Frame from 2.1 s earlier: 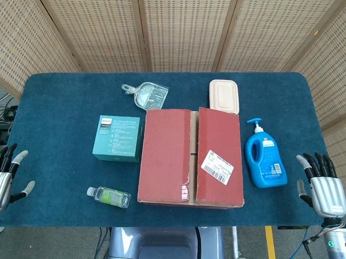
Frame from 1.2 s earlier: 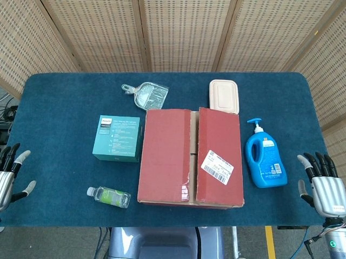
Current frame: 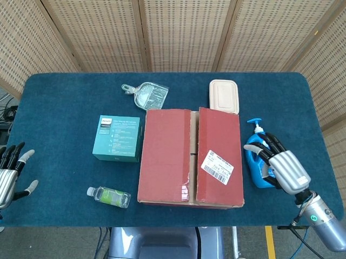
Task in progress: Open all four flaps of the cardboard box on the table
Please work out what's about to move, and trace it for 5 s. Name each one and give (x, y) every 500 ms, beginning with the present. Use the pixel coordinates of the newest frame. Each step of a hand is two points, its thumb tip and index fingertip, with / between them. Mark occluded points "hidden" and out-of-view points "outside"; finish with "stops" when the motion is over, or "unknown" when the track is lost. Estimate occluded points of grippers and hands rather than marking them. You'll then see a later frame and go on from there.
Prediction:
red cardboard box: (191, 158) (191, 158) (191, 158) (191, 158) (191, 158) (191, 158) (191, 158) (192, 158) (198, 158) (211, 158) (208, 159)
left hand: (37, 181)/(34, 151) (38, 180)/(35, 151) (37, 180)/(34, 151) (36, 181)/(33, 151) (36, 181)/(33, 152) (36, 181)/(33, 151) (37, 180)/(34, 150) (38, 178)/(35, 148) (39, 177)/(36, 147) (40, 176)/(38, 146) (45, 173)/(46, 143)
right hand: (265, 166)/(244, 147) (235, 161)/(213, 151) (216, 156)/(196, 151) (205, 152)/(188, 151) (205, 149)/(192, 152) (208, 148)/(198, 154) (216, 144)/(208, 148) (234, 136)/(224, 139) (253, 131)/(242, 131) (269, 128)/(258, 128) (280, 129)/(266, 123)

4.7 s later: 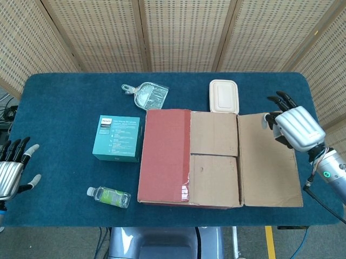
red cardboard box: (217, 159) (202, 159) stops
left hand: (40, 175)/(38, 145) (48, 172)/(50, 142) (70, 166)/(78, 135) (91, 155)/(109, 135) (120, 158)/(149, 144) (151, 158)/(173, 153) (173, 158)/(190, 157) (182, 159)/(195, 158) (182, 157)/(193, 156) (178, 153)/(188, 152) (166, 147)/(177, 145)
right hand: (275, 127)/(264, 128) (284, 130)/(267, 119) (291, 141)/(278, 122) (297, 151)/(286, 130) (298, 155)/(288, 134) (302, 156)/(292, 135) (307, 157)/(297, 135) (312, 157)/(302, 135) (315, 157)/(305, 135) (314, 157)/(304, 135) (310, 156)/(300, 134)

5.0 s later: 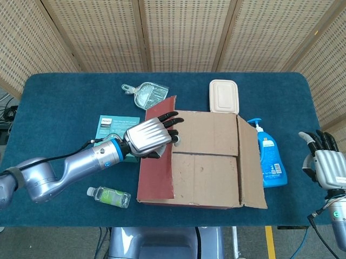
red cardboard box: (201, 158) (201, 158) (190, 156) (183, 159) stops
left hand: (165, 147)/(176, 145) (145, 140)/(158, 137) (118, 135)/(132, 131) (102, 132)/(113, 129) (116, 141)/(127, 114) (137, 146)/(149, 115) (155, 151)/(167, 120) (161, 156)/(173, 124) (163, 152)/(173, 119) (158, 142)/(167, 105) (157, 126)/(165, 87)
right hand: (310, 155)/(299, 133) (306, 155)/(296, 133) (301, 154)/(291, 133) (299, 155)/(288, 134) (296, 156)/(287, 135) (297, 156)/(288, 135) (299, 156)/(291, 134) (302, 157)/(294, 135) stops

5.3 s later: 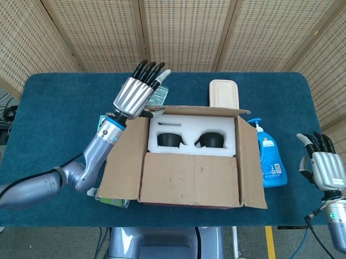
red cardboard box: (183, 158) (184, 148) (184, 147) (184, 153) stops
left hand: (164, 110)/(170, 71) (163, 96)/(167, 58) (152, 96)/(155, 61) (152, 114)/(157, 85) (156, 140)/(158, 122) (164, 155)/(163, 139) (170, 164)/(170, 149) (173, 169)/(172, 154) (173, 169)/(174, 154) (168, 171)/(172, 156) (163, 174)/(170, 160)
right hand: (304, 156)/(297, 135) (309, 158)/(301, 137) (309, 158)/(301, 137) (306, 159)/(298, 137) (306, 161)/(298, 139) (309, 162)/(301, 140) (313, 162)/(305, 140) (315, 162)/(307, 140) (314, 161)/(307, 139) (311, 160)/(303, 138) (307, 159)/(299, 138)

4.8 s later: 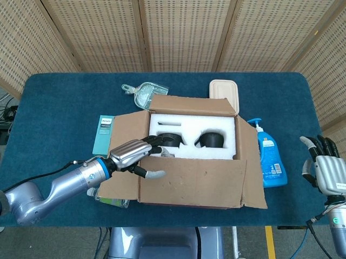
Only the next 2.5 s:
red cardboard box: (184, 154) (184, 154) (184, 155) (184, 158) (184, 167) (184, 171)
left hand: (165, 173)/(171, 158) (160, 177)/(169, 165) (152, 190)/(167, 181) (145, 210)/(162, 205) (143, 216)/(160, 211) (138, 197)/(152, 184)

